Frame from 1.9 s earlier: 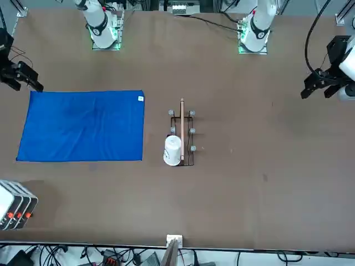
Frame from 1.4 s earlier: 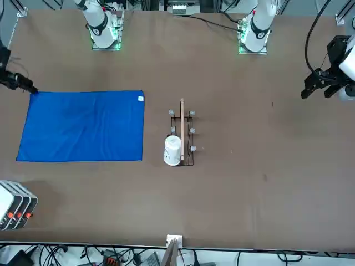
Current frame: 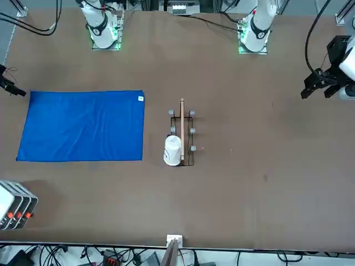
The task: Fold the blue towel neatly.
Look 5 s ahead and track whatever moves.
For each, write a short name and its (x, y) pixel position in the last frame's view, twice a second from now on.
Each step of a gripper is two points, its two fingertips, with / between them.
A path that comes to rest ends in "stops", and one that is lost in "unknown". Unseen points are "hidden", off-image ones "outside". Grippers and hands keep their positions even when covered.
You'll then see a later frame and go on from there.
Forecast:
blue towel: (83, 127) (83, 127) (83, 127) (83, 127) (83, 127) (83, 127) (83, 127) (82, 126) (85, 128) (94, 129) (99, 131)
left gripper: (26, 93)/(24, 96) (29, 95)/(28, 97) (32, 95)/(31, 97) (35, 96)/(33, 98) (38, 98)/(36, 100) (39, 98)/(37, 100) (36, 96)/(35, 98) (32, 96)/(30, 98) (45, 104)/(44, 106) (62, 108)/(60, 110) (80, 109)/(79, 111)

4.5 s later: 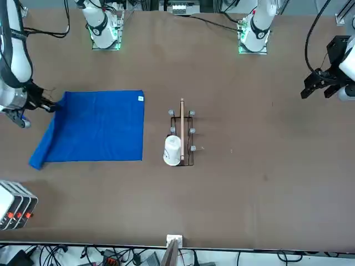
blue towel: (94, 129) (99, 131) (104, 131) (107, 130) (110, 128) (112, 126) (113, 126) stops
left gripper: (62, 108)/(60, 110) (80, 109)/(79, 111) (95, 107)/(94, 109) (109, 103)/(108, 105) (123, 95)/(121, 97) (131, 89)/(130, 91) (136, 87)/(136, 89) (143, 85)/(142, 88) (147, 86)/(146, 88) (150, 87)/(150, 89) (153, 88)/(153, 92)

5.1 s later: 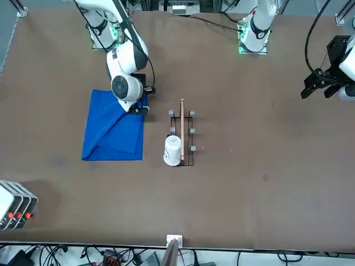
left gripper: (154, 89)/(154, 93) (150, 104)/(150, 109) (145, 125)/(144, 130) (144, 141)/(141, 146) (138, 149)/(135, 153) (138, 150)/(136, 154) (139, 152)/(136, 156) stops

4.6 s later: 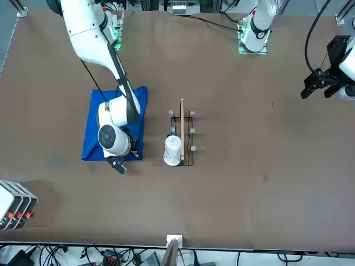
left gripper: (138, 154)/(136, 156) (138, 154)/(137, 156) (140, 156)/(139, 158) (144, 156)/(143, 158) (147, 155)/(146, 157) (148, 155)/(147, 157) (151, 156)/(150, 157) (154, 155)/(153, 157) (155, 156)/(153, 160) (154, 152)/(151, 157) (130, 141)/(127, 148)

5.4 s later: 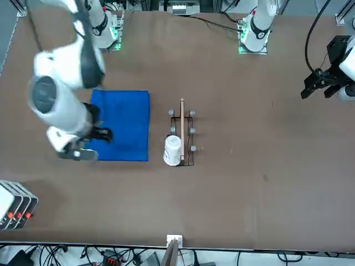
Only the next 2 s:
left gripper: (112, 133)/(110, 140) (74, 126)/(73, 131) (54, 108)/(53, 112) (48, 87)/(46, 92) (48, 78)/(46, 82)

